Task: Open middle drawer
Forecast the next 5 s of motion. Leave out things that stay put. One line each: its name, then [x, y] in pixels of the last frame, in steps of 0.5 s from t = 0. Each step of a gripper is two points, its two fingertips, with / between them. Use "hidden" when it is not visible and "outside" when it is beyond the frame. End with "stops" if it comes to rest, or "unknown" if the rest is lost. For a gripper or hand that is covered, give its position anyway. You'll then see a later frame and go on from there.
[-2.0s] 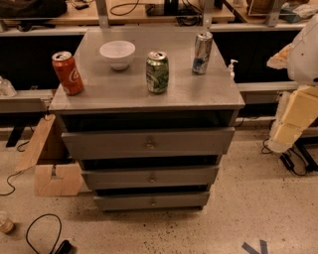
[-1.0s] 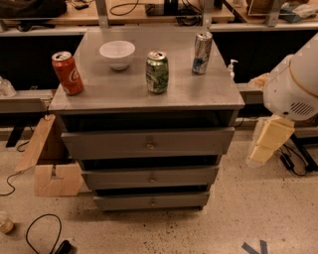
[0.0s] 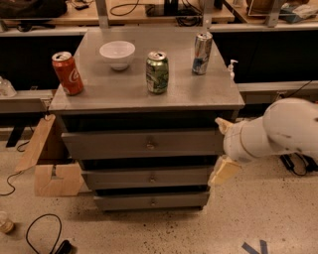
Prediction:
robot gripper: [216, 120]/[212, 184] [210, 129]/[205, 192] [209, 138]/[204, 200] [199, 143]/[198, 205] [179, 157]/[185, 217] [171, 162]/[180, 216] [171, 161]/[181, 210] [179, 158]/[187, 205] [185, 159]/[192, 204] [186, 160]/[191, 205] [184, 160]/[188, 203]

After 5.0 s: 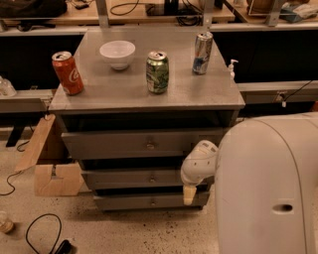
robot gripper: [184, 160]/[188, 203] [182, 165]/[185, 195] [181, 169]/[182, 187] [179, 173]/[180, 182] [178, 175]/[179, 183] [178, 177]/[178, 184] [177, 177]/[178, 184] [177, 175]/[177, 188] [177, 170]/[175, 200] [177, 166]/[178, 205] [178, 162]/[180, 210]

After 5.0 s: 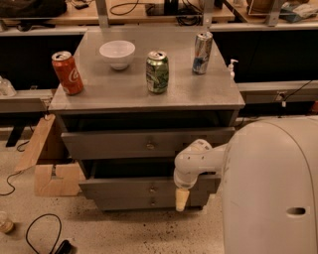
robot gripper: [178, 162]/[180, 210] [178, 164]/[179, 208] [178, 166]/[177, 206] [178, 172]/[178, 197] [179, 178]/[180, 186] [179, 179]/[180, 185] [179, 179]/[180, 185] [179, 179]/[180, 185] [179, 179]/[180, 185] [179, 172]/[179, 203] [179, 167]/[180, 216]

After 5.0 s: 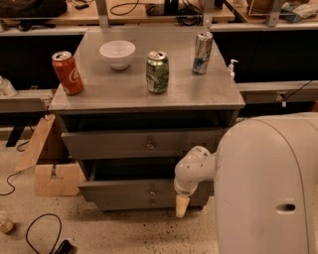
grey wooden drawer: [151, 181] [151, 181] [151, 181] [151, 182] [151, 183] [151, 185] [151, 187] [151, 188] [151, 190] [151, 192] [152, 193]
robot gripper: [179, 167]/[180, 216] [179, 165]/[179, 212] [178, 168]/[178, 205] [180, 178]/[180, 193] [182, 184]/[182, 191] [182, 188]/[182, 195] [182, 190]/[182, 197] [183, 194]/[183, 201] [184, 198]/[184, 206] [185, 202]/[185, 210] [185, 205]/[185, 213]

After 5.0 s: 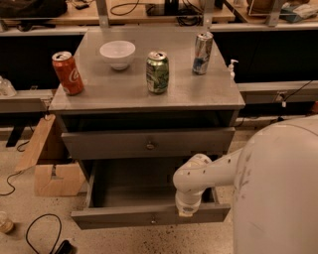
robot gripper: [185, 205]/[185, 213] [185, 205]/[185, 213] [185, 205]/[185, 213] [185, 205]/[185, 213] [185, 205]/[186, 215] [186, 190]/[186, 233] [186, 182]/[187, 234] [188, 184]/[189, 208] [190, 180]/[191, 187] [190, 178]/[191, 184] [189, 184]/[190, 190]

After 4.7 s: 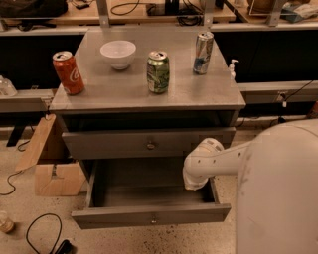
grey wooden drawer: [152, 193] [152, 193] [152, 196] [152, 198] [152, 200] [152, 204] [152, 207] [152, 210] stops
robot gripper: [189, 178]/[190, 185] [189, 187]/[189, 193] [189, 199]/[189, 205] [189, 209]/[189, 214] [188, 213]/[189, 218] [187, 219]/[188, 224] [186, 224]/[187, 230] [185, 227]/[186, 233] [185, 227]/[186, 233] [185, 223]/[186, 234] [182, 198]/[187, 241]

